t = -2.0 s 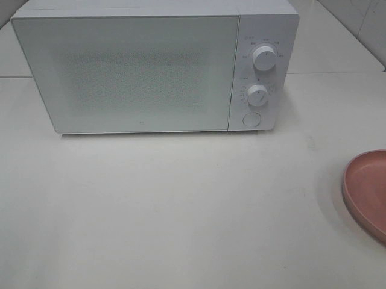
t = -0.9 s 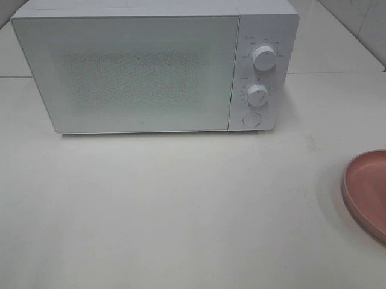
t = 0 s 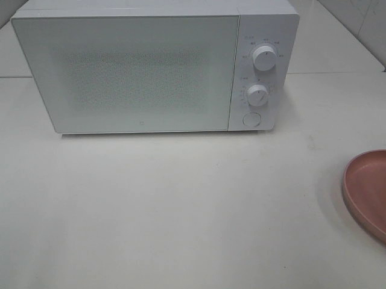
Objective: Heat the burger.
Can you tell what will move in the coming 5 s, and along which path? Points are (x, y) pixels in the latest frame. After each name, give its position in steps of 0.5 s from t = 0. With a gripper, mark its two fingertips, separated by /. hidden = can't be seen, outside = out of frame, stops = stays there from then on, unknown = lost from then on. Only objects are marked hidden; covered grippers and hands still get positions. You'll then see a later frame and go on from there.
black robot gripper: outside outside (353, 99)/(356, 99) (327, 110)/(330, 110) (306, 115)/(309, 115) (286, 124)/(289, 124) (276, 135)/(278, 135) (279, 132)/(280, 134) (276, 129)/(276, 132) (288, 138)/(288, 141) (277, 141)/(277, 144)

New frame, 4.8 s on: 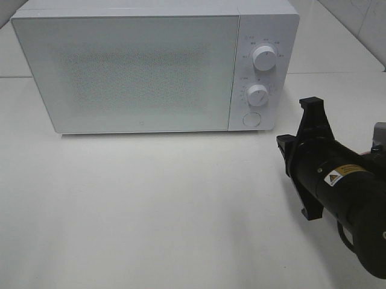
white microwave door: (134, 76) (134, 76) (134, 76) (134, 76) (134, 76) (134, 76) (134, 76) (134, 76) (134, 76) (134, 76) (128, 90)
black robot gripper: (283, 143)/(283, 146) (269, 139)/(269, 142) (266, 131)/(266, 134) (260, 125)/(260, 128) (253, 120)/(253, 123) (251, 120)/(251, 123) (251, 120)/(251, 123) (251, 118)/(251, 121) stops

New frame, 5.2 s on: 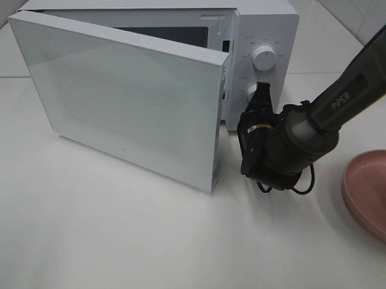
white microwave door: (124, 99) (87, 129) (53, 144) (42, 149) stops
black robot gripper: (248, 117)/(248, 120) (249, 117)/(249, 120) (251, 121)/(252, 124) (252, 132)/(251, 137) (260, 142)/(251, 158) (314, 172)/(291, 192) (348, 176)/(315, 194) (365, 191)/(324, 212) (372, 196)/(329, 216) (376, 201)/(324, 214) (376, 205)/(325, 214)

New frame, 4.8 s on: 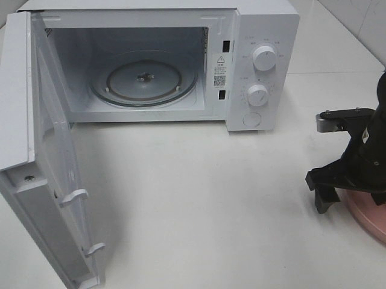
pink plate: (385, 201) (385, 201) (385, 201) (385, 201) (385, 196) (385, 185) (385, 175) (385, 169) stops
black robot gripper: (379, 204)/(321, 213) (371, 208)/(332, 215) (363, 211)/(342, 216) (358, 208)/(350, 213) (363, 208)/(355, 213) (371, 203)/(364, 207) (374, 195)/(367, 200) (371, 194)/(364, 200) (370, 197)/(365, 203) (375, 198)/(372, 204) (371, 199)/(368, 205)

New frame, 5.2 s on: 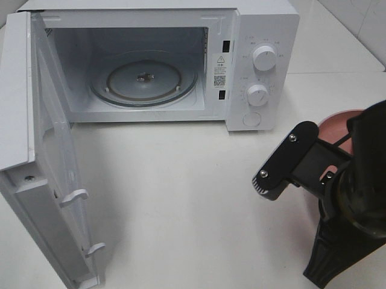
pink plate: (385, 169) (363, 174) (339, 178) (319, 179) (297, 178) (263, 177) (223, 184) (205, 175) (190, 184) (179, 178) (178, 174)
burger: hidden hidden (340, 146) (319, 144) (292, 141) (254, 136) (212, 141) (191, 137) (175, 148) (165, 143) (161, 141)
black robot gripper: (366, 199)/(363, 206) (357, 203)/(355, 210) (348, 207)/(347, 215) (332, 207)/(331, 215) (312, 205)/(311, 213) (284, 204)/(284, 212) (254, 209)/(254, 217) (245, 197)/(245, 205) (239, 203)/(239, 211) (237, 193)/(237, 201) (234, 190)/(234, 198)

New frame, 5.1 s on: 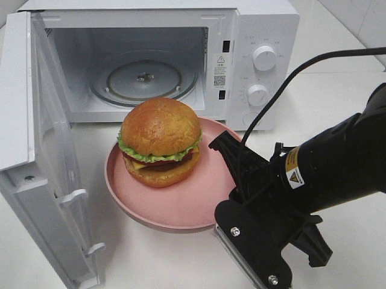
pink plate: (178, 174) (172, 146) (162, 139) (152, 132) (142, 125) (142, 114) (141, 103) (138, 93) (138, 82) (140, 79) (139, 76)
burger: (160, 141) (157, 113) (148, 108) (139, 103) (130, 98) (132, 88) (132, 77) (128, 65) (129, 54) (132, 53) (134, 51)
black robot gripper: (234, 191)/(234, 199) (223, 166)/(223, 173) (205, 157)/(205, 163) (188, 148)/(188, 154) (170, 138)/(170, 144) (165, 127)/(165, 133) (160, 116)/(160, 122) (151, 105)/(151, 111) (148, 96)/(148, 101) (146, 94)/(146, 99) (144, 90)/(144, 96)

